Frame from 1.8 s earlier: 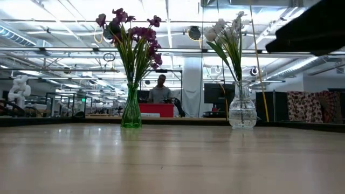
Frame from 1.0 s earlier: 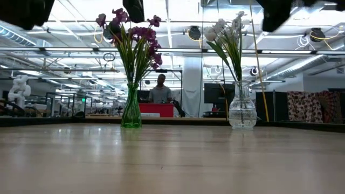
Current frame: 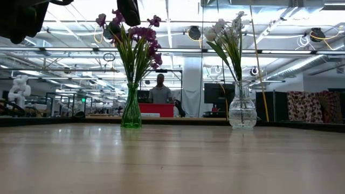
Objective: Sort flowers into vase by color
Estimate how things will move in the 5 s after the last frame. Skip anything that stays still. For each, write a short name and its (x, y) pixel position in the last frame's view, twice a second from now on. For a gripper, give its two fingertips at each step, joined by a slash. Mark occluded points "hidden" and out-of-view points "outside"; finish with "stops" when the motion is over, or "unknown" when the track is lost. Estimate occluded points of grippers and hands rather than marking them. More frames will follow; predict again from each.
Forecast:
white tulip with green leaves: hidden hidden hidden hidden hidden (255, 15) (258, 16) (266, 24) (270, 26) (268, 28) (267, 29)
robot's left gripper: outside outside outside outside (163, 40)/(178, 26) (201, 46)/(210, 28) (205, 63)/(212, 48) (204, 68)/(211, 54) stops
robot's right gripper: outside outside outside outside outside outside outside outside (274, 16)/(274, 16) (270, 19)/(270, 19) (268, 20)/(268, 21)

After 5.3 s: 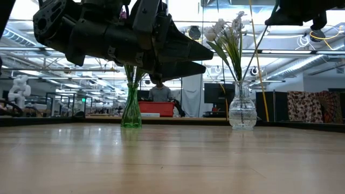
white tulip with green leaves: (266, 30) (261, 33) (256, 44) (253, 50) (250, 55) (251, 53) (253, 51) (254, 51) (253, 60) (258, 59) (258, 59)
robot's left gripper: (205, 69)/(212, 56) (205, 69)/(212, 56) (206, 69)/(212, 55) (206, 69)/(212, 55) (206, 69)/(212, 55) (206, 70)/(212, 57) (205, 72)/(211, 60) (205, 72)/(211, 57) (208, 56)/(213, 35) (207, 42)/(210, 13) (177, 3)/outside
robot's right gripper: (266, 23)/(266, 23) (260, 28)/(260, 28) (256, 41)/(257, 41) (249, 51)/(250, 52) (245, 60)/(246, 61) (244, 64)/(246, 64) (240, 60)/(246, 63) (257, 64)/(265, 71) (278, 64)/(281, 76) (292, 31)/(287, 49) outside

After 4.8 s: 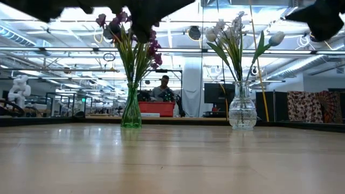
robot's left gripper: outside outside (167, 15)/outside (168, 16)/outside (167, 21)/(168, 3) (166, 22)/(167, 5) (166, 22)/(167, 4) (166, 23)/(166, 5) (167, 27)/(170, 10) (172, 34)/(173, 19) (132, 26)/(131, 26)
robot's right gripper: (296, 0)/(286, 20) outside (247, 36)/(251, 37) (233, 50)/(239, 49) (239, 44)/(239, 44) (243, 39)/(243, 39) (240, 38)/(245, 38) (252, 12)/(257, 14) (286, 16)/(281, 23) (278, 41)/(277, 42) (291, 35)/(291, 35)

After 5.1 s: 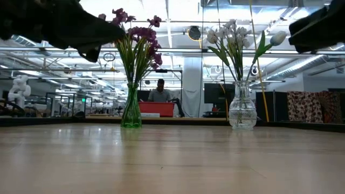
robot's left gripper: (124, 33)/(124, 33) (100, 47)/(100, 46) (90, 48)/(90, 48) (99, 48)/(99, 48) (97, 49)/(97, 49) (95, 52)/(95, 52) (94, 48)/(94, 48) (95, 48)/(95, 48) (96, 57)/(96, 57) (89, 51)/(89, 51) (84, 50)/(84, 50)
robot's right gripper: (290, 40)/(290, 40) (294, 63)/(294, 63) (298, 64)/(298, 64) (296, 66)/(296, 66) (296, 64)/(296, 64) (294, 58)/(294, 58) (297, 36)/(297, 36) (286, 37)/(286, 37) stops

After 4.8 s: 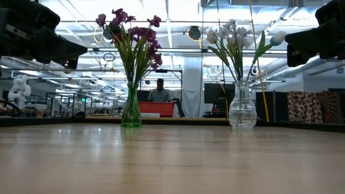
robot's left gripper: (85, 51)/(85, 51) (81, 48)/(81, 48) (79, 42)/(79, 42) (79, 42)/(79, 42) (81, 45)/(81, 45) (76, 42)/(76, 42) (80, 45)/(80, 44) stops
robot's right gripper: (286, 39)/(286, 39) (286, 39)/(286, 39) (286, 39)/(286, 39) (286, 39)/(286, 39) (286, 39)/(286, 39) (286, 39)/(286, 39) (286, 39)/(286, 39) (282, 41)/(282, 41) (278, 43)/(278, 43) (279, 45)/(279, 45) (277, 47)/(277, 47)

